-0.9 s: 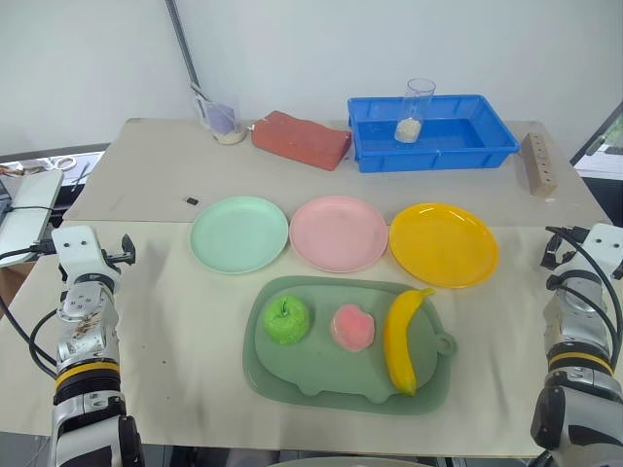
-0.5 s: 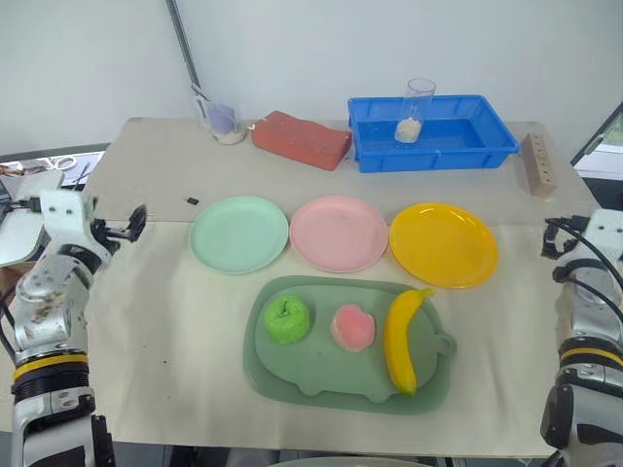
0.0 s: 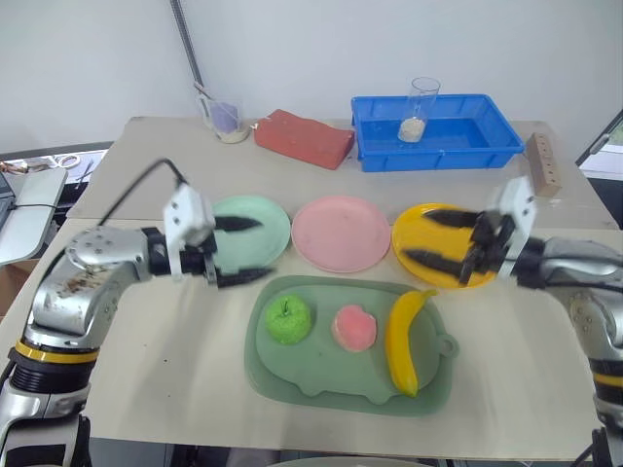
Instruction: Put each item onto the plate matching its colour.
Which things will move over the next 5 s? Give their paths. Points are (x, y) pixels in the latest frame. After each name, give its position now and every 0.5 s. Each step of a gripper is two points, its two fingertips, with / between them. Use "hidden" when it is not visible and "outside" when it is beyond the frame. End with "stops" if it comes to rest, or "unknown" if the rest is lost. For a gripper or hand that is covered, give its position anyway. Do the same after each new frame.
green apple: (287, 319) (291, 316) (295, 312) (276, 252) (233, 220) (226, 221) (228, 226) stops
pink peach: (354, 328) (354, 328) (354, 328) (354, 328) (354, 328) (354, 328) (354, 328) (352, 307) (348, 255) (345, 243) (342, 232)
left gripper: (263, 224)/(275, 270) (281, 256)/(286, 299) (299, 288)/(297, 328) (272, 231)/(280, 260) (224, 201)/(248, 224) (239, 229)/(255, 265) (269, 268)/(272, 322) (278, 269)/(280, 327) (269, 233)/(280, 282) (274, 241)/(286, 290) (278, 250)/(291, 297)
right gripper: (422, 214)/(401, 252) (392, 249)/(379, 295) (362, 283)/(357, 338) (341, 232)/(327, 281) (330, 216)/(311, 259) (339, 246)/(325, 289) (351, 286)/(345, 329) (356, 283)/(349, 321) (355, 236)/(339, 264) (373, 250)/(354, 278) (390, 264)/(369, 293)

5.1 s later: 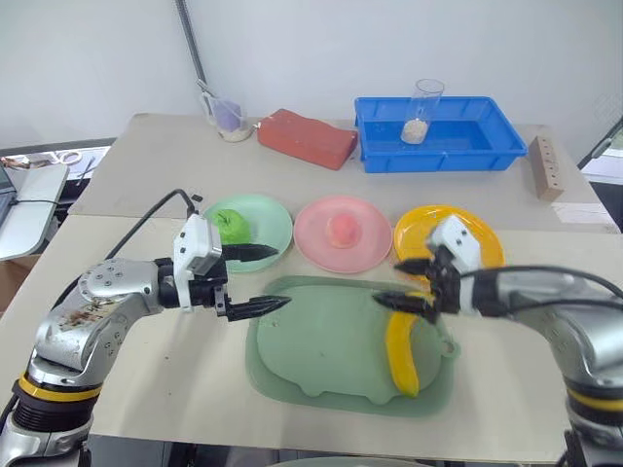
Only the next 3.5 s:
yellow banana: (400, 340) (400, 340) (399, 340) (404, 331) (427, 248) (441, 234) (439, 241) (438, 248)
left gripper: (279, 252)/(292, 299) (294, 263)/(304, 311) (297, 285)/(301, 341) (299, 283)/(303, 339) (305, 250)/(312, 303) (236, 242)/(261, 278) (136, 236)/(181, 252) (35, 230)/(102, 225)
right gripper: (393, 267)/(372, 296) (410, 311)/(377, 332) (411, 313)/(379, 330) (409, 325)/(389, 339) (447, 260)/(421, 274) (502, 243)/(466, 251) (558, 249)/(512, 251) (613, 255)/(557, 251)

